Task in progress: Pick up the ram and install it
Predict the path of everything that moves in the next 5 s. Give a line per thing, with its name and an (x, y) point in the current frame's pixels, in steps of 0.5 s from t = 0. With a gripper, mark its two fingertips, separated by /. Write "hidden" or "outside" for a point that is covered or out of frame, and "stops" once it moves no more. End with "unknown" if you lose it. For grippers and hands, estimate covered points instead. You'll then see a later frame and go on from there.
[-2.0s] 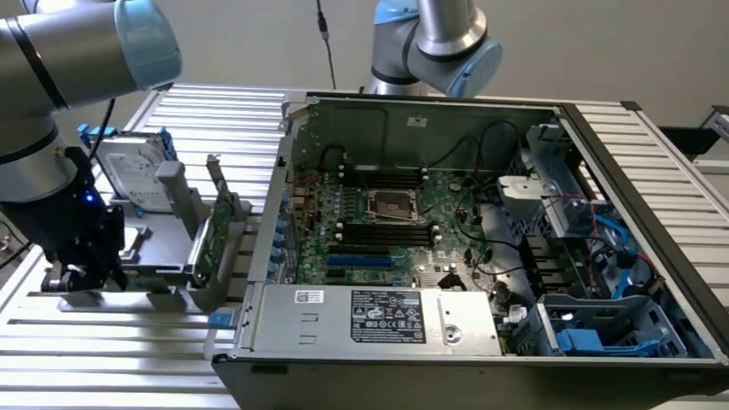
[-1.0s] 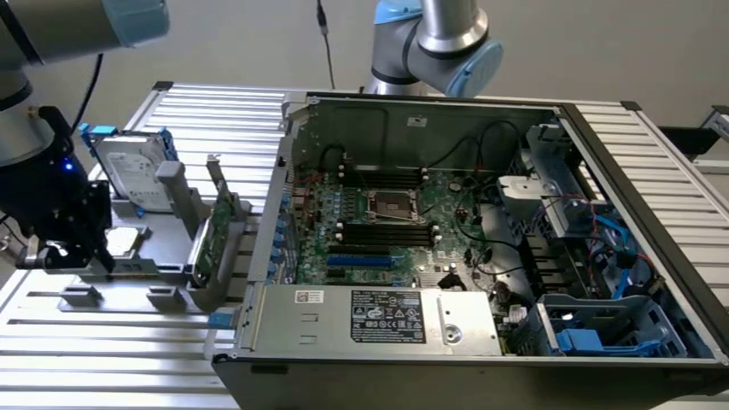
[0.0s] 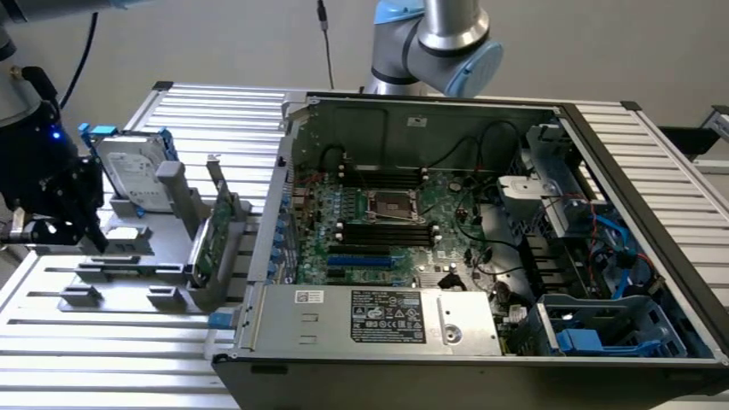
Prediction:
green RAM stick: (91, 247) (95, 238) (100, 229) (108, 221) (115, 213) (123, 205) (132, 198) (143, 191) (153, 185) (164, 178) (179, 173)
gripper: (97, 247)/(96, 250) (102, 238)/(100, 241) (107, 229)/(106, 232) (114, 221)/(112, 224) (122, 214)/(120, 216) (130, 206)/(129, 208) (139, 198)/(138, 201) (150, 191)/(148, 194) (161, 184)/(160, 187) (174, 178)/(172, 180) (188, 173)/(187, 175)

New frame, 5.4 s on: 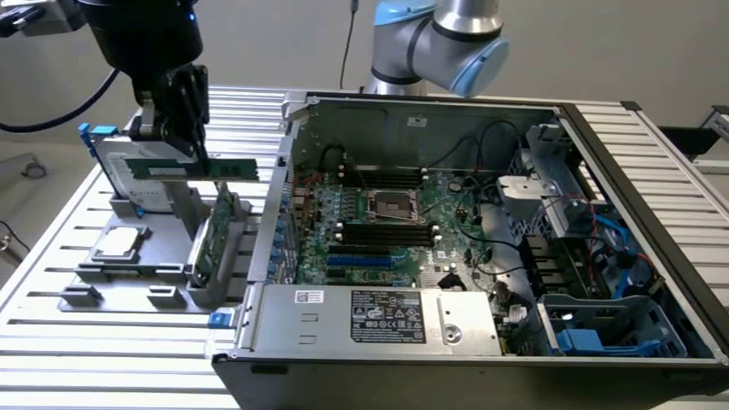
green RAM stick: (191, 170) (210, 166) (230, 164) (251, 162) (273, 160) (295, 158) (316, 157) (336, 157) (353, 159) (364, 161) (373, 163)
gripper: (202, 170)/(201, 172) (220, 166)/(219, 169) (239, 164)/(238, 167) (260, 163)/(260, 165) (282, 162)/(281, 164) (303, 159)/(302, 162) (323, 158)/(323, 160) (343, 159)/(343, 162) (360, 160)/(360, 162) (370, 161)/(370, 164) (378, 165)/(378, 167)

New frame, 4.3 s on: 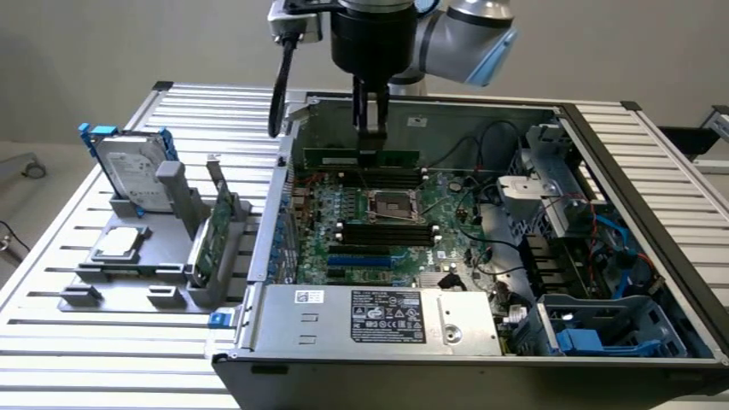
green RAM stick: (361, 159) (370, 162) (377, 165) (382, 169) (387, 172) (392, 175) (392, 175) (392, 175) (393, 175) (393, 177) (393, 183)
gripper: (367, 160)/(367, 163) (375, 163)/(375, 166) (382, 168)/(383, 170) (390, 173)/(390, 176) (395, 176)/(395, 178) (397, 177)/(397, 180) (397, 177)/(397, 180) (397, 177)/(397, 180) (397, 177)/(397, 180) (397, 178)/(397, 180) (396, 184)/(397, 186)

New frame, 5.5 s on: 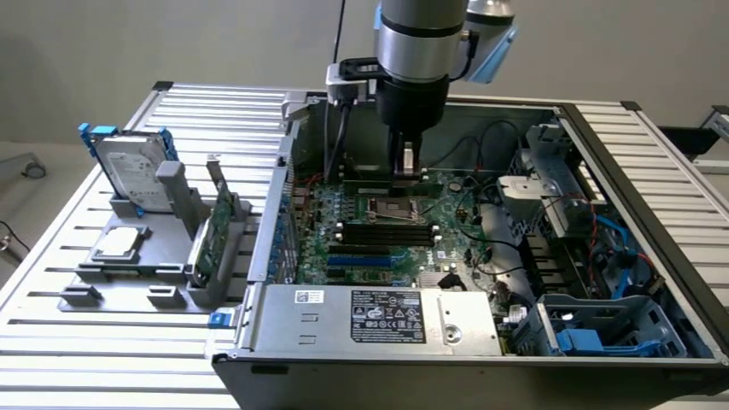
green RAM stick: (392, 189) (391, 196) (391, 203) (390, 208) (390, 214) (389, 219) (388, 223) (388, 227) stops
gripper: (396, 191)/(396, 193) (395, 197)/(395, 199) (395, 203)/(395, 205) (394, 209)/(394, 211) (393, 214)/(393, 216) (393, 218)/(393, 221) (392, 223)/(392, 225) (392, 227)/(393, 229) stops

